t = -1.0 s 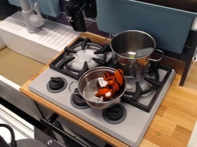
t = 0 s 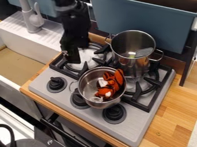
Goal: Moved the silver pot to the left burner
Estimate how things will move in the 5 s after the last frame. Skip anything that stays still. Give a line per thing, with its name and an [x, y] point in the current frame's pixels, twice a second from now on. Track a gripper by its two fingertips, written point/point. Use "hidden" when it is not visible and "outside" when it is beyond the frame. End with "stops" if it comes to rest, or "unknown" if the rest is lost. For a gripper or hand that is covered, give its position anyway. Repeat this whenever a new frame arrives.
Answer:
small silver pot: [102, 87] [102, 87] [102, 87] [102, 87] [92, 90] [79, 92] [73, 76] [76, 58] [79, 51] [81, 48] [82, 47]
orange plush tiger: [110, 84] [110, 84] [110, 84] [110, 84] [99, 88] [85, 94] [78, 78] [82, 58] [85, 50] [87, 48] [87, 47]
black robot gripper: [75, 63]/[70, 55] [84, 71]/[78, 63] [88, 79]/[83, 72] [90, 83]/[85, 76] [87, 82]/[83, 77] [82, 80]/[80, 76] [76, 64]/[75, 60] [78, 48]/[77, 45] [80, 42]/[79, 39] [82, 40]/[80, 37] [83, 41]/[79, 35]

